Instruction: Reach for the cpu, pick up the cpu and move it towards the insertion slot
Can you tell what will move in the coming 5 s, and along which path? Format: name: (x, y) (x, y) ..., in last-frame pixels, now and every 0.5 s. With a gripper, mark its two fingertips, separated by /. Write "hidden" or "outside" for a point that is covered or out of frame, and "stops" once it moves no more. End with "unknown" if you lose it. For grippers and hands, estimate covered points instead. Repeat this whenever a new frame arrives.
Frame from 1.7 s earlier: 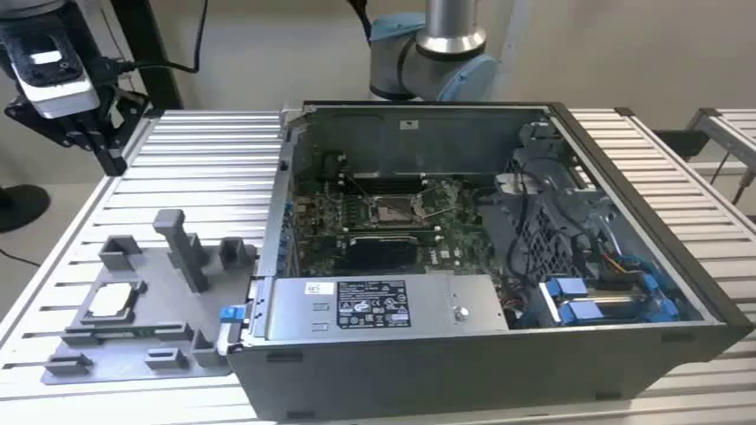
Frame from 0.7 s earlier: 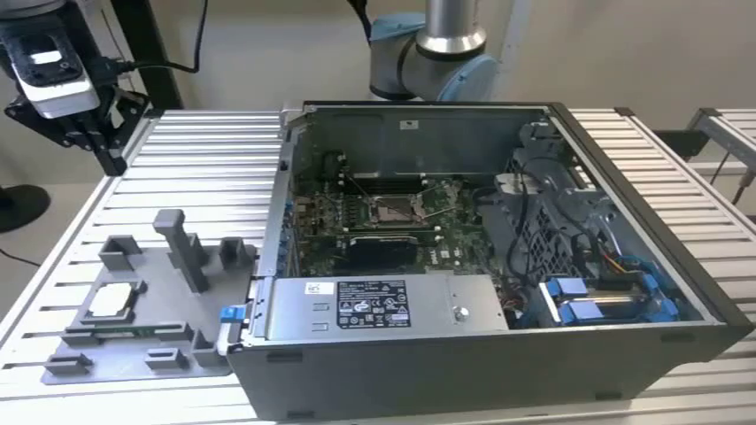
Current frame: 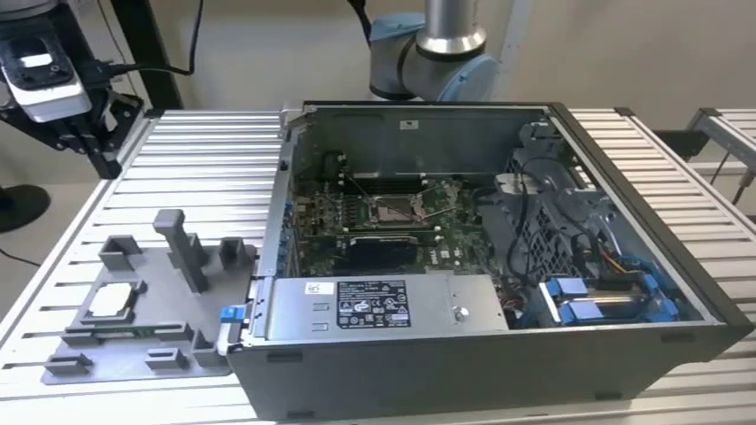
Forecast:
gripper: (111, 175)/(111, 175) (100, 180)/(100, 180) (85, 187)/(85, 187) (72, 191)/(72, 191) (68, 191)/(68, 191) (66, 191)/(66, 191) (66, 191)/(66, 191) (65, 191)/(65, 191) (65, 191)/(65, 191) (65, 191)/(65, 191) (102, 181)/(14, 184)

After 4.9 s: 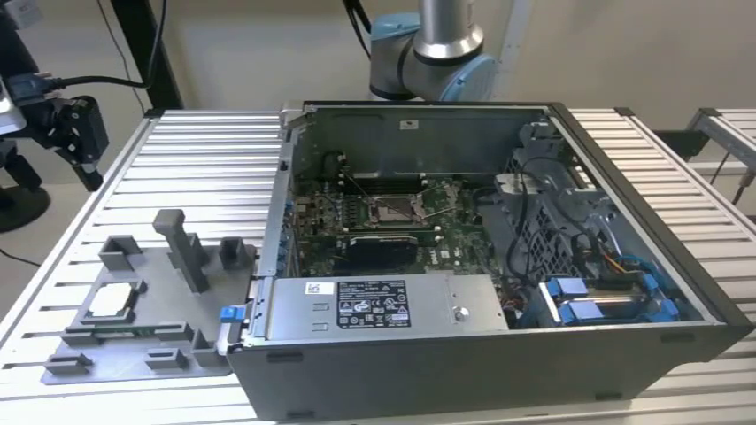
gripper: (102, 181)/(14, 184) (101, 181)/(14, 184) (101, 182)/(14, 184) (103, 184)/(16, 187) (104, 187)/(18, 190) (106, 191)/(21, 194) (108, 196)/(24, 199) (110, 201)/(26, 204) (112, 205)/(29, 209) (115, 210)/(33, 213) (117, 214)/(36, 217)

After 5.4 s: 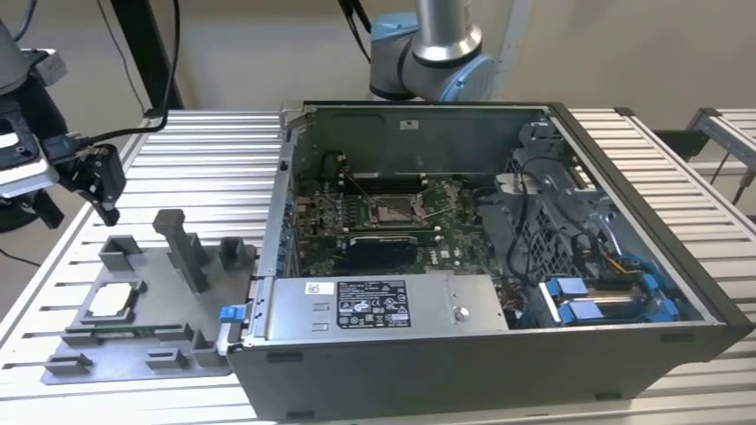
gripper: (119, 217)/(39, 220) (121, 220)/(41, 223) (122, 223)/(44, 227) (123, 225)/(45, 228) (124, 225)/(46, 229) (124, 226)/(46, 229) (125, 228)/(48, 231) (127, 230)/(50, 234) (128, 233)/(52, 236) stops

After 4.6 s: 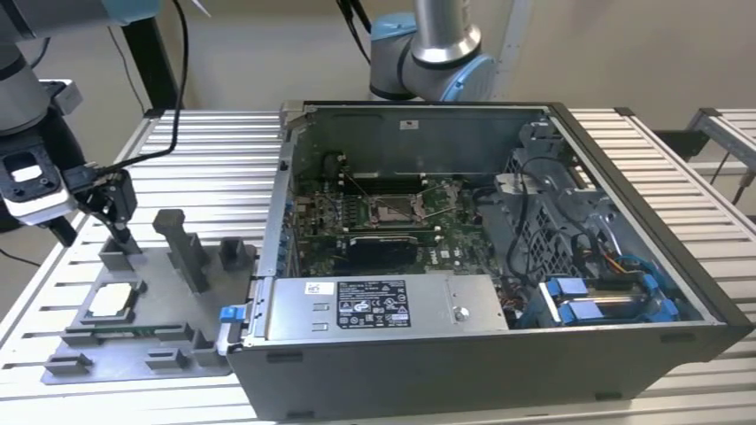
gripper: (130, 235)/(54, 239) (130, 236)/(54, 239) (131, 237)/(55, 241) (132, 239)/(57, 243) (132, 240)/(58, 244) (133, 241)/(58, 244) (134, 242)/(59, 246) (135, 246)/(61, 249) (135, 252)/(62, 256) (134, 258)/(60, 262) (132, 263)/(59, 267)

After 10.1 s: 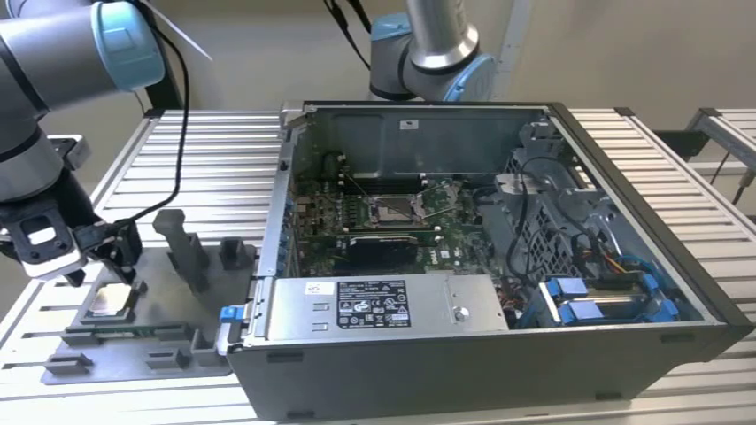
gripper: (135, 276)/(63, 280) (136, 280)/(65, 284) (137, 283)/(66, 287) (138, 286)/(68, 290) (139, 288)/(69, 292) (140, 290)/(71, 294) (141, 292)/(72, 295) stops

